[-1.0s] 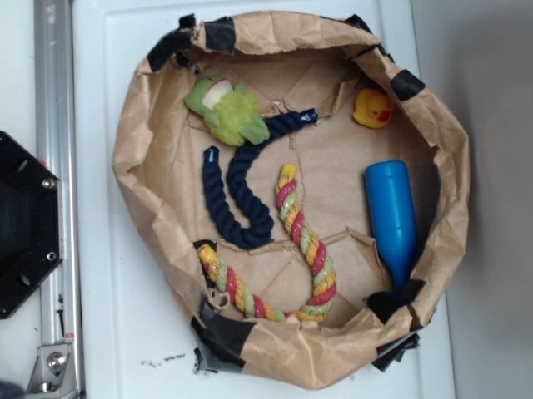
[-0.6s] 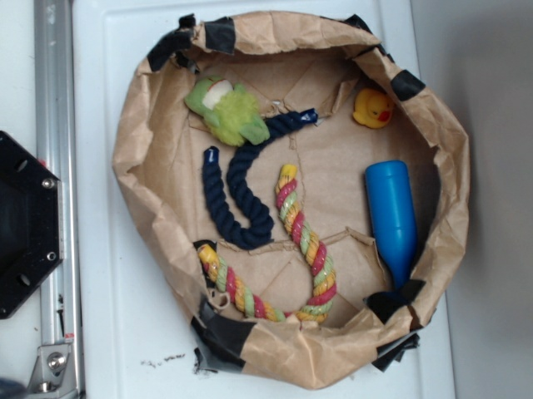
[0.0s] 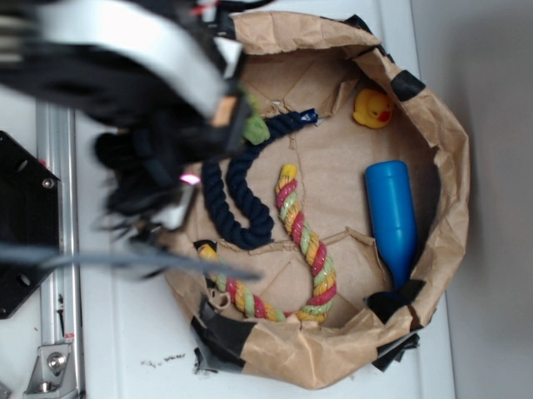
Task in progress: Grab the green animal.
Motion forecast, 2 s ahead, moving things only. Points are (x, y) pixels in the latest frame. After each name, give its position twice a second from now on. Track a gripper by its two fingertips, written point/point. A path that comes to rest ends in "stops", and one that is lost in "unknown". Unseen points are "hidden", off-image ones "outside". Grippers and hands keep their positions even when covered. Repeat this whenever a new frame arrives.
green plush frog: (227, 112) hidden (227, 112) (232, 102) (254, 84)
robot's right gripper: (222, 84)/(194, 181) (258, 73)/(230, 146) (271, 54)/(239, 117) (265, 61)/(239, 114) (272, 48)/(254, 91)

